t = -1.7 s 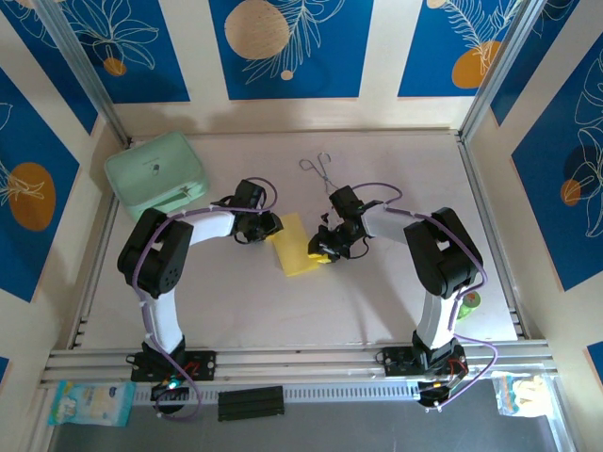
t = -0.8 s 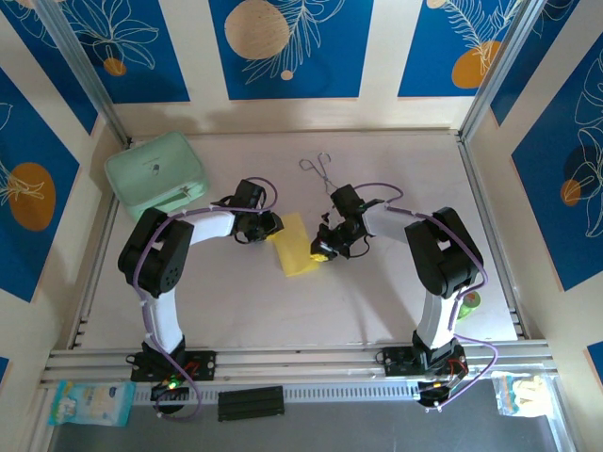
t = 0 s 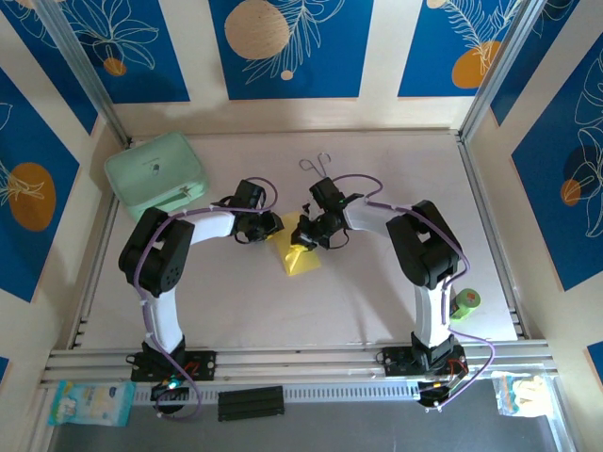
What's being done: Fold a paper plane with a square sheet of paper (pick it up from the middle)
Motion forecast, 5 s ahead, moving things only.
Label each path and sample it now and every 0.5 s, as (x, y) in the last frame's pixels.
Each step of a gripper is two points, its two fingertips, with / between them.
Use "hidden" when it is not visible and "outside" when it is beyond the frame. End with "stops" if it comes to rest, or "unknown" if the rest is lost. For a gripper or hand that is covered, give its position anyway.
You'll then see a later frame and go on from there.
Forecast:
robot's left gripper: (274, 233)/(280, 230) (275, 233)/(280, 230) (275, 233)/(281, 230) (275, 233)/(281, 230) (275, 234)/(281, 230) (276, 234)/(282, 230) (276, 234)/(281, 230) (266, 230)/(272, 226) (264, 235)/(270, 231) (281, 245)/(282, 245) (282, 249)/(282, 249)

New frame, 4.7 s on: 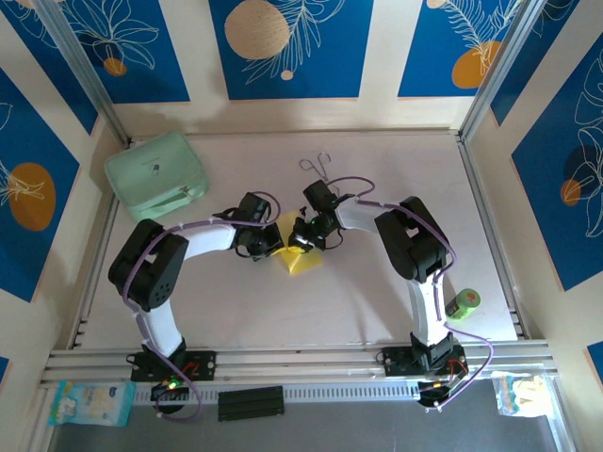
robot's left gripper: (281, 249)/(282, 248) (282, 250)/(282, 250) (283, 250)/(283, 249) (283, 250)/(283, 250) (283, 248)/(283, 248) (292, 249)/(292, 249) (290, 260)/(290, 260) (292, 261)/(292, 261) (291, 264)/(292, 264) (291, 266)/(291, 266) (282, 277)/(283, 277)

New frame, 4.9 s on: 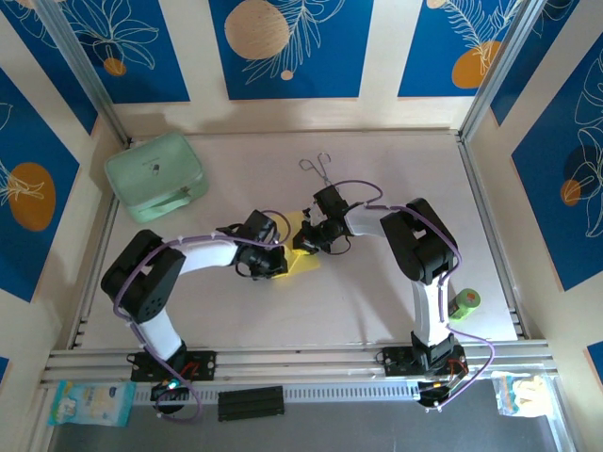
robot's left gripper: (286, 273)/(286, 273) (288, 262)/(289, 262) (289, 264)/(289, 264) (287, 265)/(288, 265) (287, 265)/(288, 265) (287, 265)/(287, 265) (287, 265)/(287, 265) (287, 265)/(288, 265) (292, 259)/(293, 259) (299, 256)/(300, 256) (298, 258)/(299, 258)
robot's right gripper: (295, 250)/(295, 251) (295, 250)/(295, 250) (295, 250)/(295, 250) (298, 248)/(298, 248) (292, 250)/(292, 250) (298, 252)/(298, 252) (317, 234)/(317, 235) (301, 242)/(301, 243) (303, 246)/(303, 246) stops

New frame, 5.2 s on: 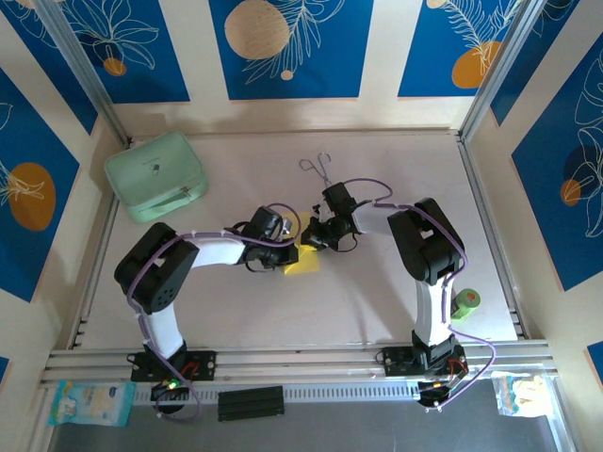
yellow paper sheet: (299, 244) (299, 244) (299, 244) (301, 243) (301, 243) (300, 243) (300, 242) (300, 242) (299, 239) (295, 226) (291, 225)
robot's left gripper: (297, 261)/(298, 261) (292, 270)/(292, 270) (288, 263)/(289, 262) (295, 249)/(296, 249) (292, 246)/(293, 245) (290, 248)/(292, 247) (290, 248)/(292, 247) (290, 248)/(291, 247) (289, 248)/(291, 247) (270, 241)/(286, 226) (284, 243)/(296, 227)
robot's right gripper: (304, 246)/(304, 246) (304, 246)/(304, 246) (304, 244)/(305, 244) (308, 234)/(313, 237) (310, 241)/(317, 246) (307, 242)/(314, 246) (306, 241)/(311, 245) (303, 241)/(307, 244) (304, 241)/(304, 241) (301, 221)/(301, 221) (297, 218)/(297, 218)

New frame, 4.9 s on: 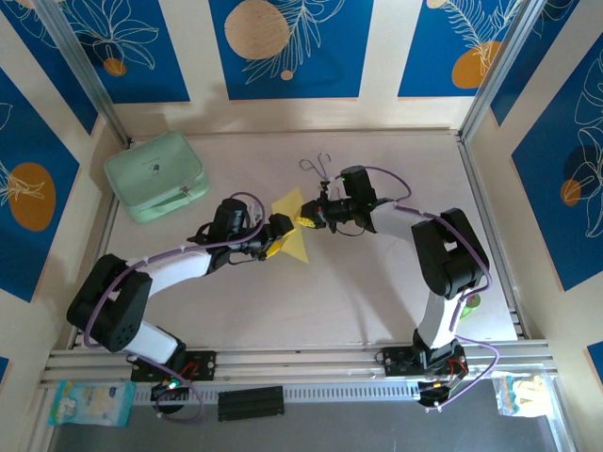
yellow paper sheet: (290, 225) (295, 226) (295, 225) (285, 227) (265, 226) (262, 224) (268, 239) (268, 239) (270, 239) (279, 240) (289, 240)
robot's left gripper: (281, 245)/(295, 229) (288, 237)/(294, 227) (289, 235)/(292, 231) (286, 240)/(286, 239) (258, 229)/(259, 228) (254, 238)/(256, 239) (273, 250)/(291, 250) (225, 254)/(250, 239) (218, 261)/(242, 241) (223, 260)/(246, 240) (238, 259)/(259, 239)
robot's right gripper: (297, 217)/(297, 217) (300, 219)/(300, 219) (301, 220)/(301, 221) (312, 216)/(319, 224) (324, 216)/(334, 224) (331, 214)/(342, 222) (336, 222)/(347, 231) (283, 241)/(289, 243) (273, 262)/(277, 262) (282, 269)/(285, 269) (294, 245)/(297, 246)

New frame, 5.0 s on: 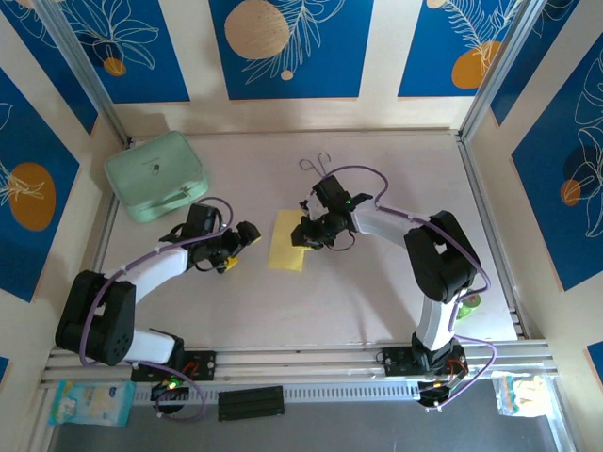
robot's left gripper: (238, 259)/(258, 239) (258, 263)/(275, 248) (265, 257)/(277, 248) (268, 246)/(279, 240) (270, 240)/(281, 237) (272, 243)/(282, 239) (272, 252)/(282, 248) (275, 257)/(283, 253) (278, 245)/(283, 242) (278, 244)/(279, 244) (280, 238)/(281, 238)
robot's right gripper: (294, 246)/(297, 247) (298, 248)/(301, 249) (300, 250)/(303, 251) (300, 250)/(303, 251) (300, 250)/(303, 251) (300, 250)/(303, 251) (300, 250)/(303, 251) (300, 250)/(303, 251) (301, 249)/(304, 250) (301, 241)/(311, 242) (291, 258)/(304, 247)

